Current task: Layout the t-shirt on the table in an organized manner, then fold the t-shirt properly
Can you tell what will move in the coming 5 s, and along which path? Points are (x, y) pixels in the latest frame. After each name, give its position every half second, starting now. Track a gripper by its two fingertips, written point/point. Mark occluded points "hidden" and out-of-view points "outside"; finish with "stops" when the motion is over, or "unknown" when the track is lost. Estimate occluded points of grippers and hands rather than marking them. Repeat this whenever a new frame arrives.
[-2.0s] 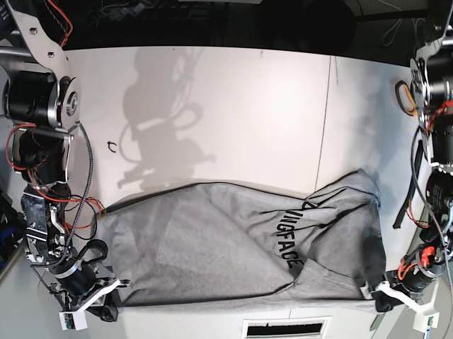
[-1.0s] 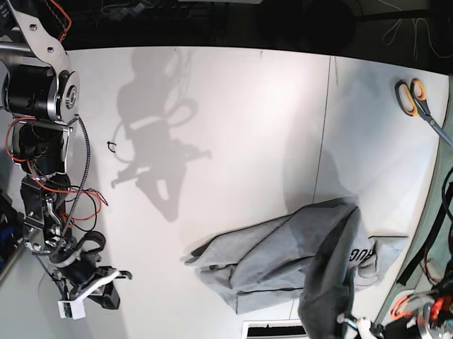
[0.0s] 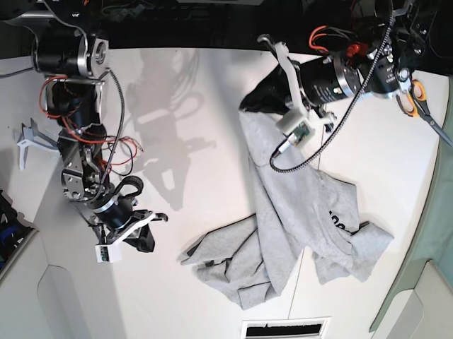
grey t-shirt: (290, 226) (289, 220) (283, 212) (279, 212) (258, 211) (241, 210) (240, 207) (239, 203) stops
robot's left gripper: (235, 102)/(234, 101) (233, 78)/(230, 75) (260, 90)/(251, 81) (261, 89)/(252, 80) (317, 127)/(306, 121) (320, 129)/(310, 123) (320, 130)/(310, 124) (317, 167)/(296, 159) (294, 213)/(275, 213) (287, 207)/(269, 209) (262, 207)/(260, 208)
robot's right gripper: (156, 252)/(155, 252) (232, 238)/(218, 239) (271, 197)/(252, 205) (264, 203)/(263, 203) (249, 261)/(249, 261) (201, 215)/(200, 215) (215, 183)/(197, 190) (156, 251)/(138, 250) (199, 218)/(184, 216) stops

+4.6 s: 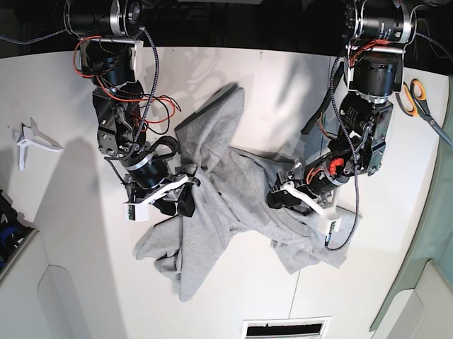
grey t-shirt: (238, 203) (238, 203) (239, 203) (252, 194) (272, 181) (279, 178) (283, 177) (283, 177) (283, 176) (285, 175) (286, 171)
robot's left gripper: (281, 206)/(264, 209) (262, 211)/(261, 211) (278, 219)/(277, 219) (348, 203)/(347, 203) (400, 196)/(399, 196) (396, 170)/(395, 170) (398, 142)/(398, 142) (410, 141)/(398, 141) (442, 169)/(430, 169) (447, 176)/(430, 177) (415, 181)/(398, 178)
robot's right gripper: (197, 217)/(183, 216) (197, 217)/(183, 216) (197, 217)/(182, 216) (197, 217)/(182, 216) (171, 215)/(157, 214) (130, 244)/(115, 240) (151, 252)/(136, 248) (164, 248)/(149, 246) (220, 254)/(220, 254) (250, 198)/(250, 198) (253, 189)/(253, 190)

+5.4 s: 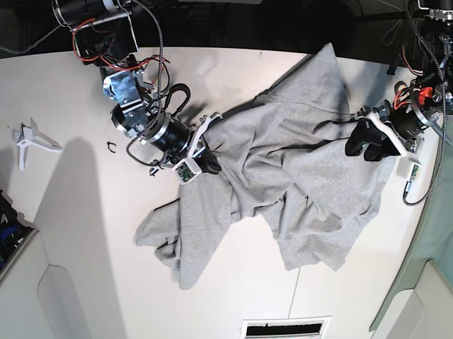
grey t-shirt: (280, 168) (270, 157) (270, 157) (270, 157) (270, 157) (270, 157) (267, 159) (264, 161) (258, 163) (236, 166) (230, 167)
robot's left gripper: (361, 162)/(341, 156) (353, 153)/(332, 146) (353, 151)/(332, 144) (353, 151)/(332, 145) (353, 151)/(332, 145) (352, 151)/(332, 144) (353, 151)/(332, 144) (352, 150)/(332, 144) (352, 149)/(332, 142) (356, 146)/(337, 143) (357, 155)/(337, 151)
robot's right gripper: (224, 170)/(224, 170) (197, 139)/(197, 139) (126, 232)/(110, 231) (114, 193)/(99, 184) (135, 203)/(122, 194) (152, 214)/(138, 204) (147, 207)/(147, 207) (141, 225)/(140, 225) (115, 249)/(115, 249) (86, 243)/(86, 242) (130, 230)/(121, 229)

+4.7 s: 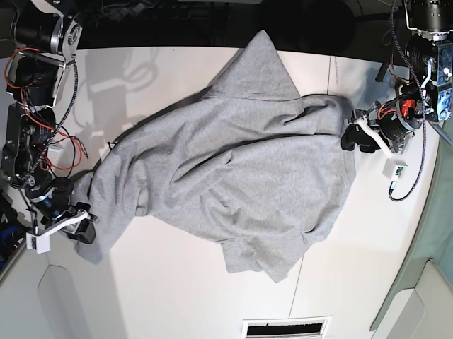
grey t-shirt: (231, 167) (230, 167) (229, 167) (229, 167) (228, 167) (246, 175) (255, 195) (251, 210) stops
robot's left gripper: (357, 155)/(337, 151) (356, 147)/(337, 143) (341, 132)/(329, 127) (355, 115)/(338, 115) (326, 133)/(322, 133) (366, 156)/(364, 156) (386, 224)/(384, 223) (364, 216)/(346, 216) (385, 201)/(370, 204) (353, 122)/(339, 125) (339, 135)/(322, 139)
robot's right gripper: (96, 245)/(87, 242) (113, 227)/(103, 226) (53, 193)/(45, 189) (70, 181)/(58, 175) (93, 189)/(88, 187) (90, 217)/(89, 217) (88, 275)/(87, 275) (98, 257)/(97, 256) (101, 254)/(87, 248) (102, 250)/(88, 245) (103, 240)/(89, 234)

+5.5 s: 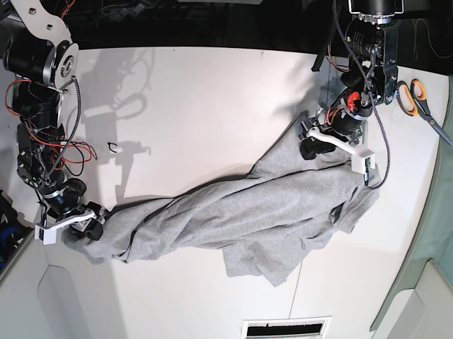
grey t-shirt: (251, 210) (248, 208) (236, 217) (242, 219) (244, 219) (249, 220) (253, 219) (256, 217) (259, 214) (261, 213) (263, 213)
robot's left gripper: (306, 147)/(287, 151) (288, 161)/(287, 160) (328, 190)/(326, 189) (352, 202)/(351, 202) (353, 202)/(351, 201) (353, 202)/(352, 201) (362, 197)/(360, 197) (367, 178)/(366, 178) (363, 177)/(362, 177) stops
robot's right gripper: (102, 241)/(89, 234) (91, 241)/(78, 234) (90, 211)/(76, 206) (132, 212)/(118, 209) (143, 214)/(128, 212) (152, 227)/(138, 224) (140, 309)/(125, 305) (108, 261)/(93, 258) (87, 221)/(72, 219) (131, 224)/(115, 223) (141, 224)/(141, 224)

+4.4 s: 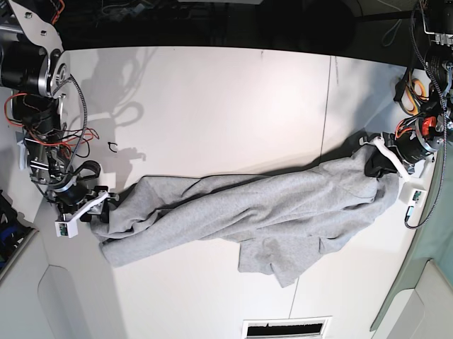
grey t-shirt: (260, 213) (262, 213) (264, 213) (265, 213) (265, 213) (265, 213) (259, 210) (250, 204) (244, 198) (238, 189) (224, 172)
robot's left gripper: (362, 177)/(360, 176) (361, 177)/(360, 176) (366, 177)/(364, 177) (374, 185)/(373, 185) (374, 185)/(373, 185) (374, 185)/(372, 185) (376, 189)/(375, 188) (397, 228)/(396, 227) (405, 215)/(404, 215) (371, 202)/(370, 201) (342, 114)/(341, 113)
robot's right gripper: (113, 223)/(98, 222) (141, 221)/(141, 221) (137, 230)/(137, 230) (117, 224)/(117, 224) (154, 215)/(136, 217) (146, 216)/(145, 216) (136, 219)/(134, 219) (77, 226)/(76, 226) (57, 229)/(56, 230) (61, 201)/(60, 201) (73, 167)/(66, 166)

